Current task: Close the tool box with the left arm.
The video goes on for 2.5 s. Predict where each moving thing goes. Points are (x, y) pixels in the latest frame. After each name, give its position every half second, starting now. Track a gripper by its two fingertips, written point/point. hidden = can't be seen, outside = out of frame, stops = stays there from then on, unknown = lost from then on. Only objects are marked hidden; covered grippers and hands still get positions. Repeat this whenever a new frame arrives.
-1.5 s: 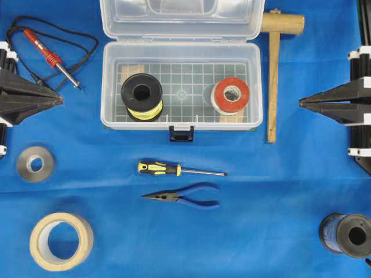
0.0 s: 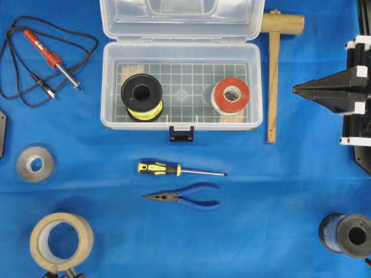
clear plastic toolbox lid: (182, 17) (183, 17) (185, 17) (184, 42) (183, 75) (183, 75)
left black gripper: outside outside (138, 0)/(146, 25) (131, 60)/(136, 96) (118, 137)/(120, 173) (79, 106)/(69, 150)

